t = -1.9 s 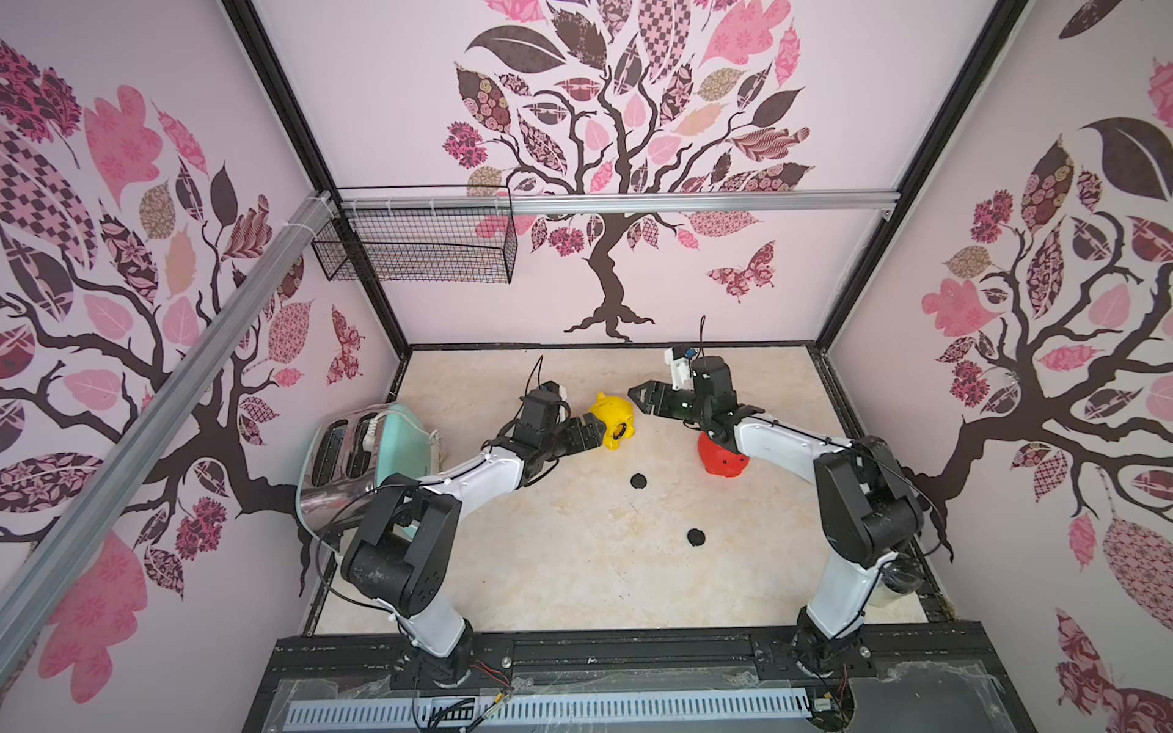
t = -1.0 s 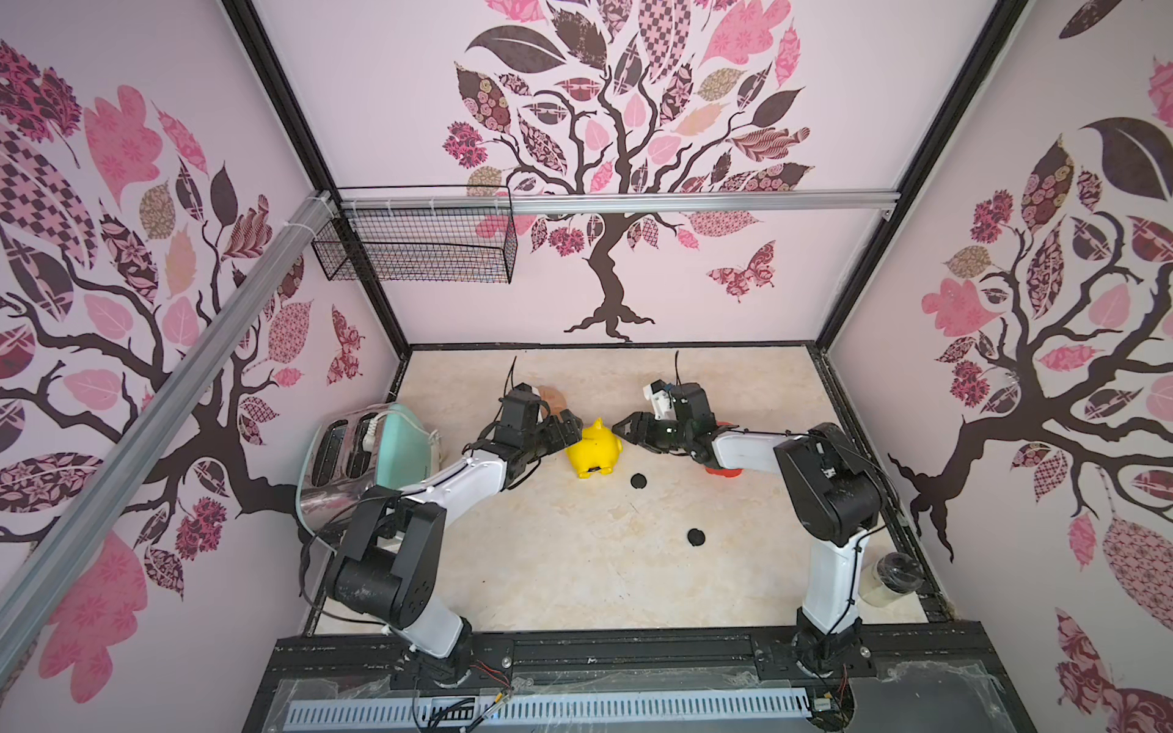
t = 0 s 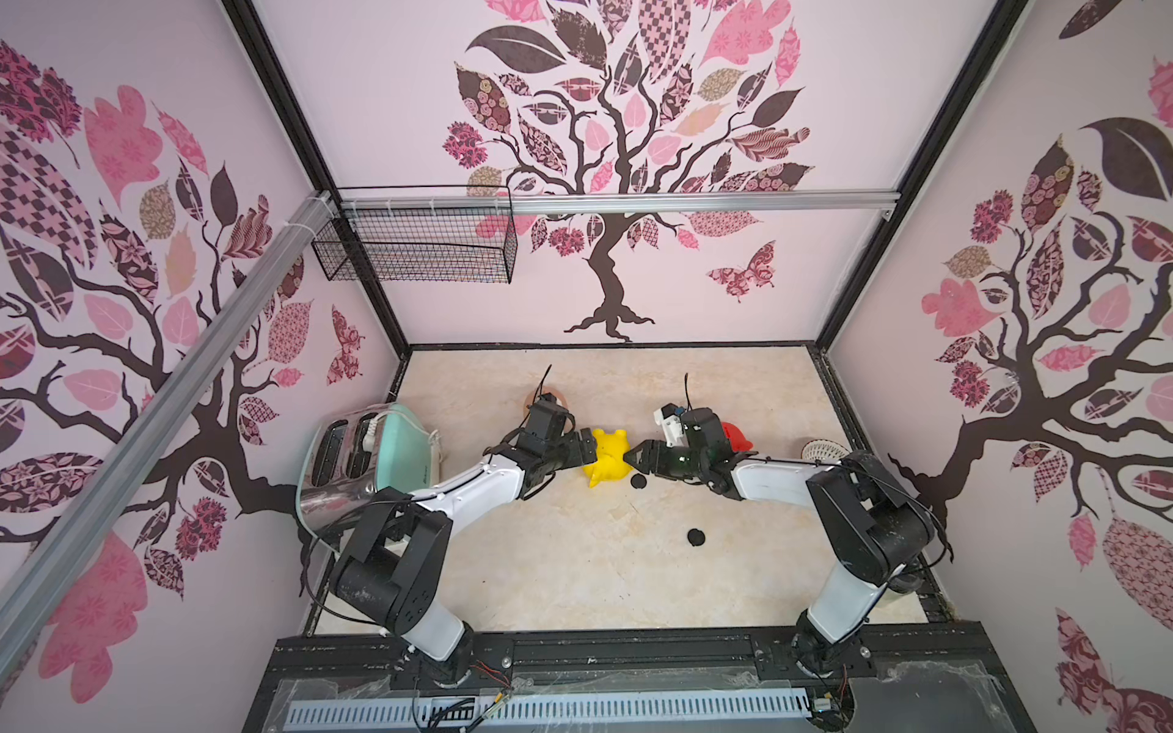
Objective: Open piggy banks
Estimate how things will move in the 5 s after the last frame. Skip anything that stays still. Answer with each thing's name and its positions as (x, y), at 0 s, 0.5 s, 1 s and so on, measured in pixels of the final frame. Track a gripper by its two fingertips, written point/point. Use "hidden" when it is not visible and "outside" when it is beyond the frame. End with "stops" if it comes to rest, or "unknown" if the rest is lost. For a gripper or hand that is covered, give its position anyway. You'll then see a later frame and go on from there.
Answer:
yellow piggy bank: (607, 456) (597, 462) (593, 461) (592, 458) (594, 458) (590, 458) (589, 459) (593, 456) (594, 458) (588, 454) (583, 454)
robot's right gripper: (625, 456)/(641, 461) (618, 440)/(635, 445) (616, 450)/(631, 456) (609, 476)/(624, 478) (615, 417)/(629, 420) (606, 440)/(619, 442) (616, 462)/(629, 463) (614, 455)/(627, 457) (622, 452)/(639, 456) (609, 451)/(625, 458) (597, 451)/(607, 455)

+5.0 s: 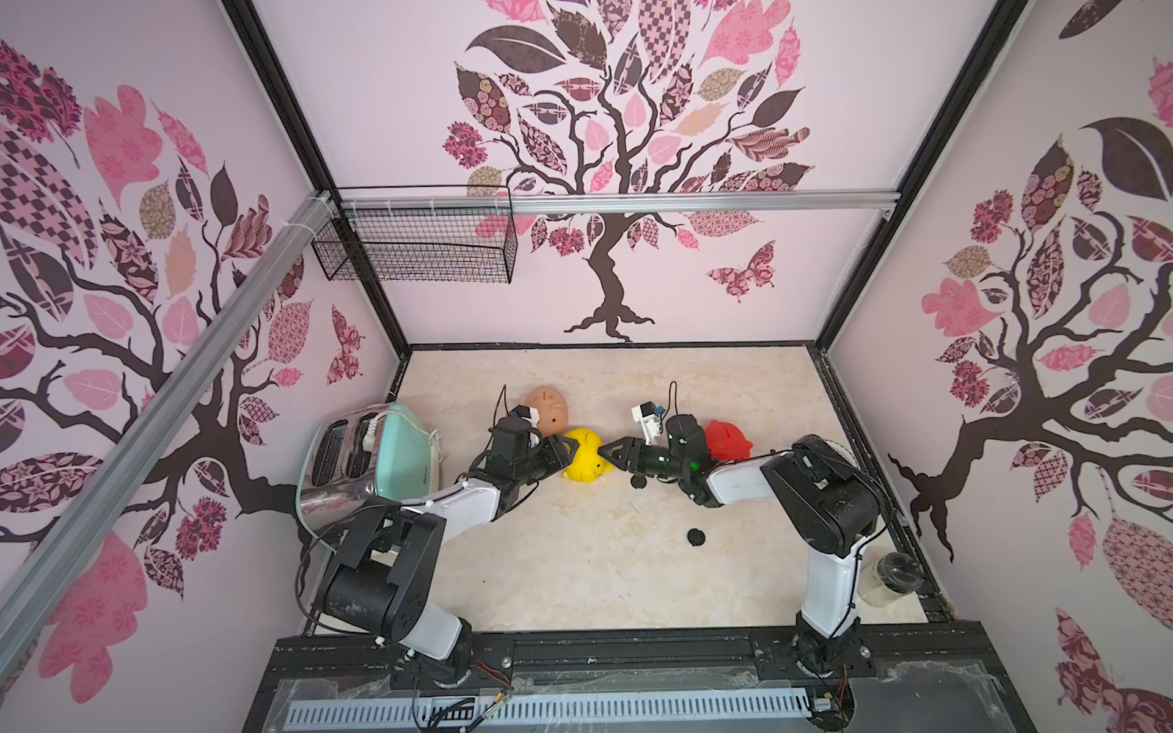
yellow piggy bank: (583, 454) (574, 453) (572, 449) (572, 447) (572, 447) (582, 430) (592, 413) (598, 400) stops
robot's left gripper: (562, 453)/(577, 444) (548, 454)/(560, 444) (535, 480)/(548, 469) (531, 482)/(547, 470) (535, 460)/(572, 445) (557, 446)/(585, 436) (574, 426)/(602, 421) (573, 422)/(599, 419) (577, 417)/(607, 415) (578, 451)/(615, 454) (555, 461)/(589, 458)
robot's right gripper: (597, 451)/(607, 455) (585, 450)/(595, 454) (555, 443)/(564, 445) (579, 437)/(594, 436) (628, 461)/(646, 462) (647, 460)/(665, 460) (655, 468)/(673, 467) (661, 465)/(680, 466) (692, 449)/(715, 453) (726, 426)/(763, 442) (688, 474)/(711, 476)

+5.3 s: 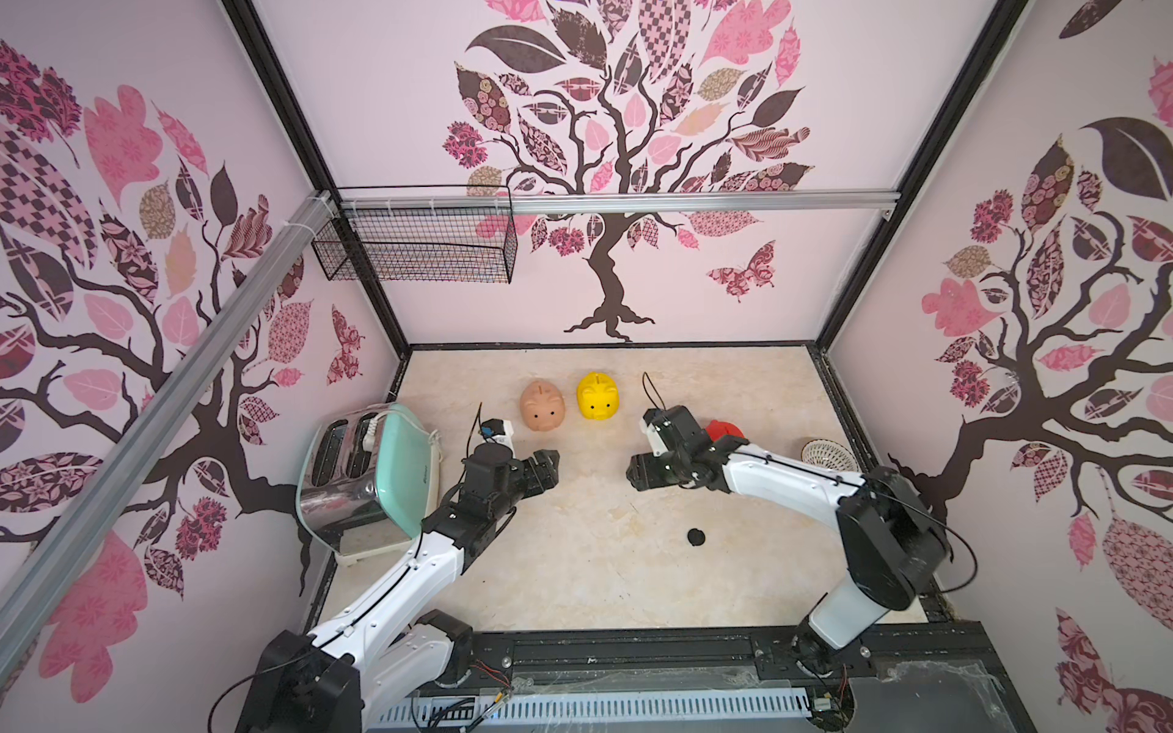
red piggy bank: (724, 449) (724, 449) (724, 449) (724, 449) (730, 446) (735, 444) (732, 445) (714, 449) (647, 469) (627, 484) (627, 484)
black round plug: (638, 480) (638, 481) (638, 481) (640, 484) (678, 501) (710, 515) stops
robot's left gripper: (525, 464)/(558, 454) (511, 469)/(542, 456) (512, 469)/(542, 456) (511, 470)/(541, 457) (520, 470)/(552, 460) (539, 469)/(575, 461) (609, 460)/(649, 462) (593, 455)/(632, 455) (575, 455)/(614, 452) (590, 478)/(631, 476) (602, 481)/(642, 475)
robot's right gripper: (628, 474)/(654, 470) (622, 476)/(646, 468) (626, 482)/(646, 474) (634, 483)/(649, 477) (685, 507)/(701, 504) (699, 498)/(729, 499) (757, 422)/(790, 439) (726, 425)/(747, 437) (650, 458)/(674, 463) (678, 467)/(697, 474) (643, 464)/(658, 469)

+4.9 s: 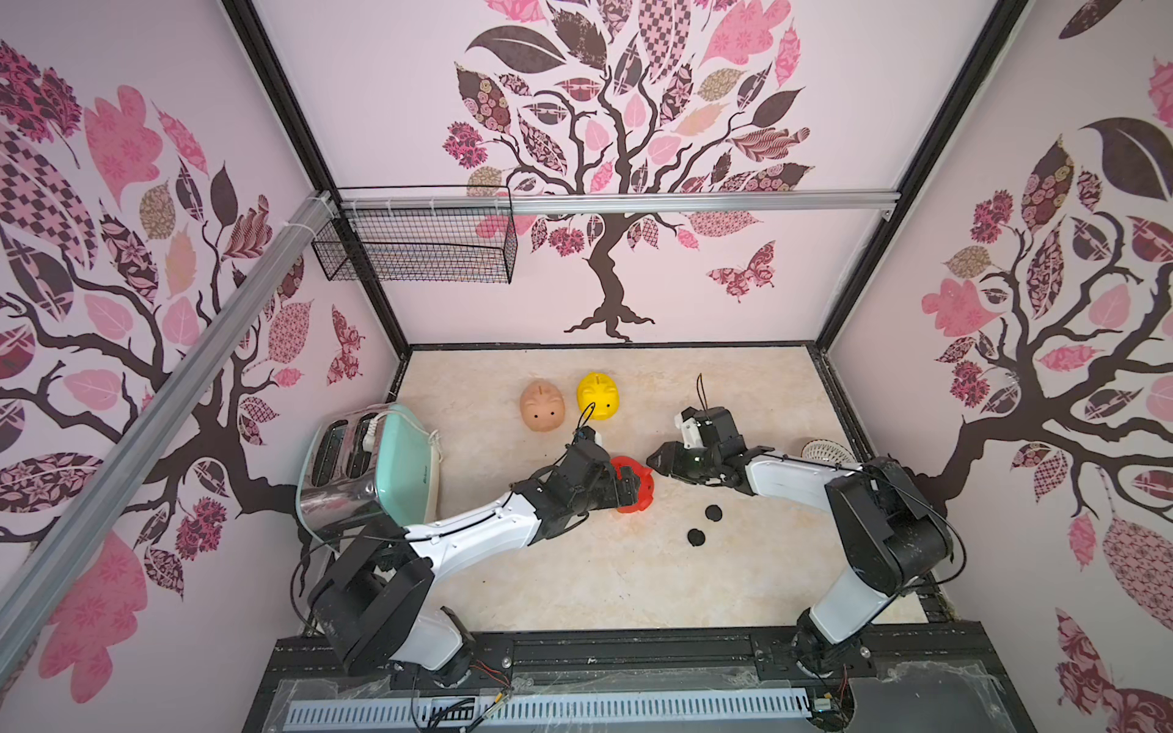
red piggy bank: (627, 484) (626, 484) (625, 485) (622, 485) (615, 482) (608, 479) (610, 478) (614, 482) (609, 483) (608, 474) (606, 471)
robot's left gripper: (598, 486)/(639, 480) (598, 463)/(637, 455) (607, 467)/(653, 476) (606, 478)/(652, 487) (602, 482)/(642, 489) (588, 486)/(627, 486) (587, 486)/(614, 476) (585, 495)/(613, 481) (577, 494)/(606, 481) (577, 482)/(605, 469) (576, 470)/(607, 456)
robot's right gripper: (646, 462)/(661, 467) (655, 481)/(670, 487) (691, 484)/(713, 491) (696, 486)/(719, 494) (695, 489)/(717, 496) (693, 493)/(715, 501) (680, 493)/(701, 500) (673, 493)/(691, 501) (667, 495)/(687, 502) (647, 458)/(663, 466) (629, 455)/(645, 462)

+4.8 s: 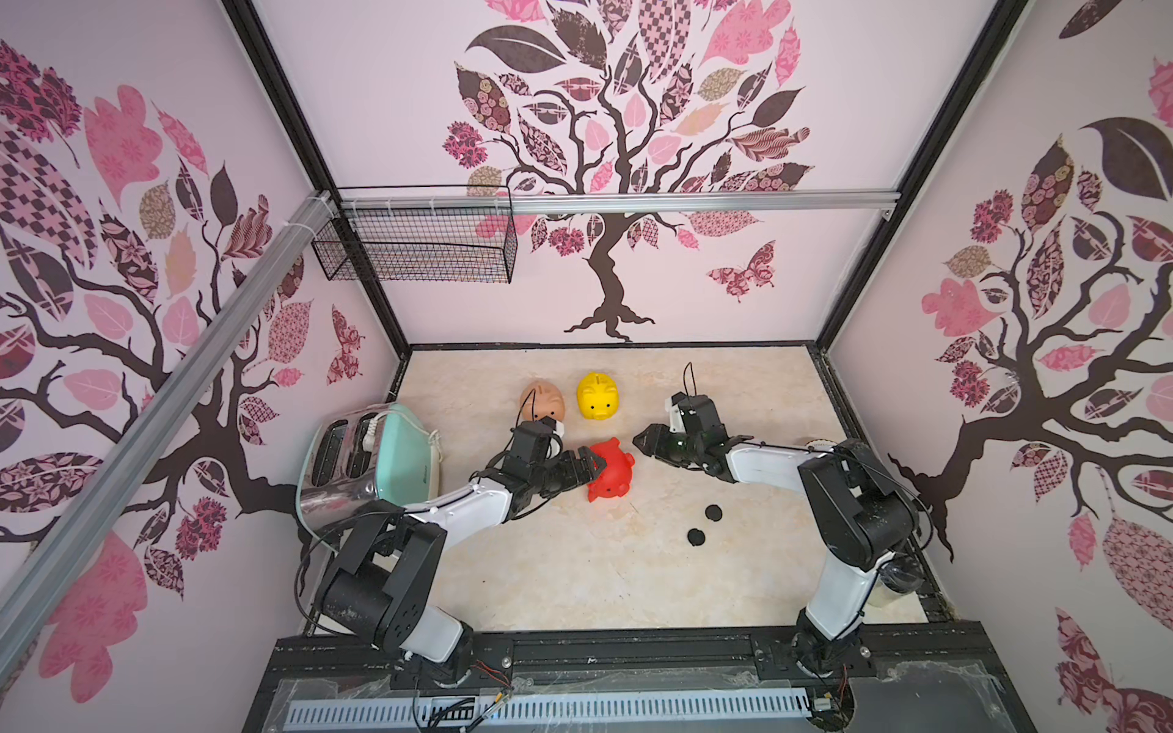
robot's left gripper: (575, 476)/(605, 463) (577, 466)/(610, 454) (583, 461)/(615, 453) (586, 453)/(618, 449) stops
robot's right gripper: (632, 441)/(649, 448) (631, 464)/(646, 470) (642, 483)/(657, 489) (642, 481)/(647, 489) (635, 474)/(638, 480) (647, 468)/(651, 474) (651, 469)/(653, 475) (633, 468)/(635, 473) stops

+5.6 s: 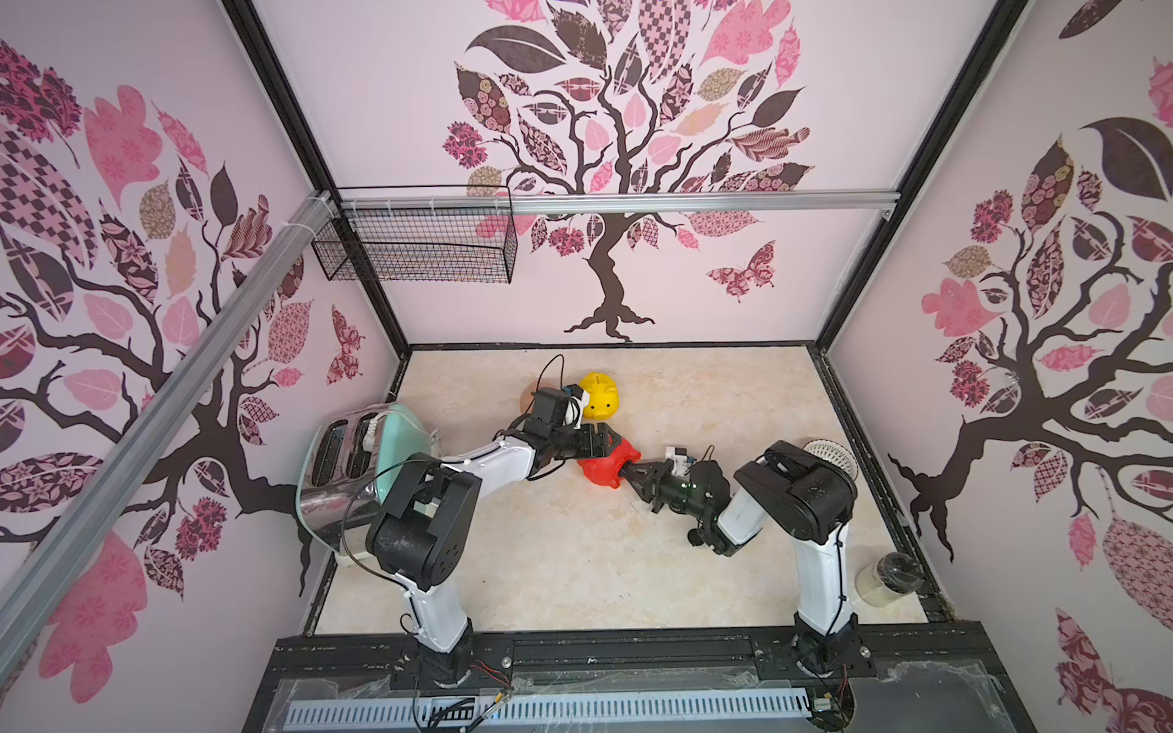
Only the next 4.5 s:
robot's right gripper: (624, 465)/(623, 470) (621, 464)/(621, 466) (621, 464)/(621, 465) (622, 463)/(623, 463) (624, 461)/(625, 461) (632, 464)/(633, 463) (638, 470)/(639, 469) (643, 473)/(643, 473) (635, 474)/(636, 473) (642, 489)/(643, 487)

